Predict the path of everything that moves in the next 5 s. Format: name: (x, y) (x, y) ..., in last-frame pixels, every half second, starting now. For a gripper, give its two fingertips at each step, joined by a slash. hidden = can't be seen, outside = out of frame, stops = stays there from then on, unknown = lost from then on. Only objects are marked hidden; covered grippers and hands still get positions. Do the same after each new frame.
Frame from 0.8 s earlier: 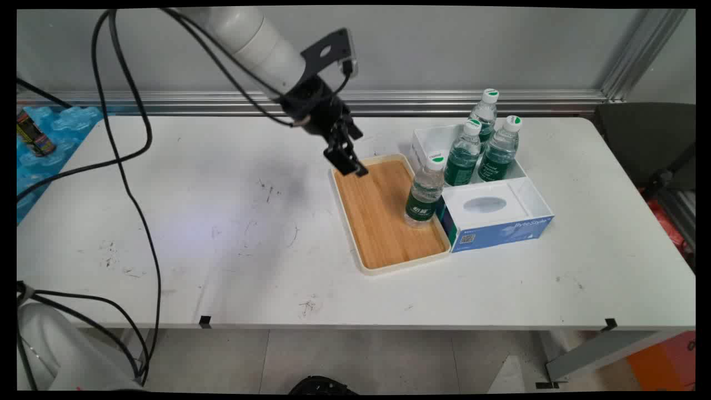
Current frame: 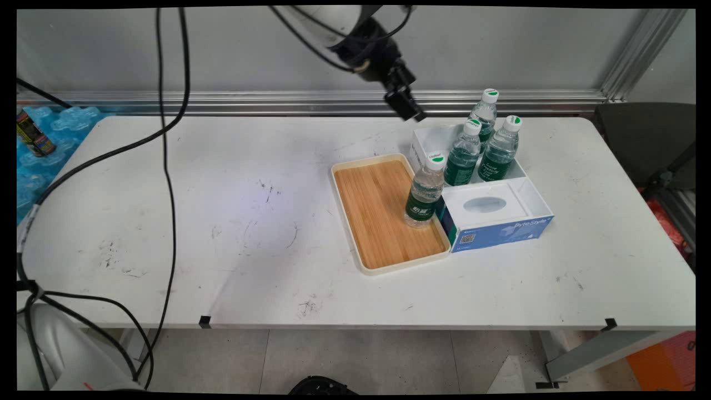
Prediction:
water bottle with green label: (461, 163) (461, 163) (461, 163) (461, 163) (461, 163) (461, 163) (461, 163) (461, 162) (462, 161) (465, 156) (467, 140)
black robot gripper: (409, 118)/(422, 118) (443, 112)/(458, 109) (458, 122)/(471, 119) (466, 135)/(477, 128) (467, 146)/(477, 136) (468, 152)/(475, 139) (470, 157)/(474, 139) (472, 159)/(473, 140) (473, 158)/(472, 142) (476, 155)/(474, 138) (480, 139)/(476, 122)

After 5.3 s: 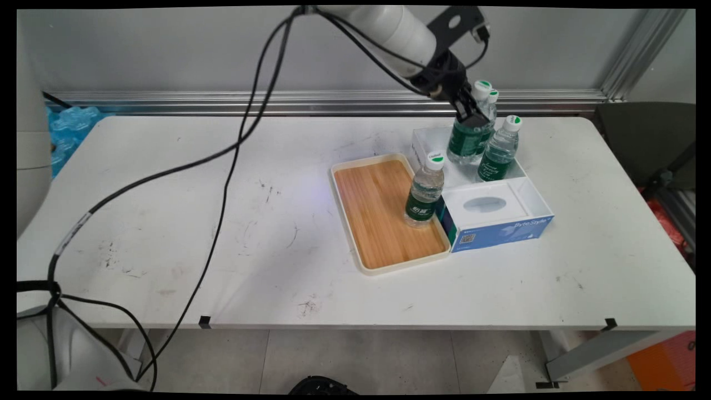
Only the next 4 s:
water bottle with green label: (468, 127) (439, 116) (408, 130) (376, 145) (371, 168) (374, 188) (380, 197) (384, 202) (384, 203)
black robot gripper: (482, 126)/(477, 109) (452, 114)/(447, 97) (420, 128)/(416, 111) (388, 144)/(385, 127) (382, 169)/(380, 151) (384, 189)/(382, 170) (391, 198)/(387, 179) (396, 204)/(391, 185) (396, 207)/(391, 188)

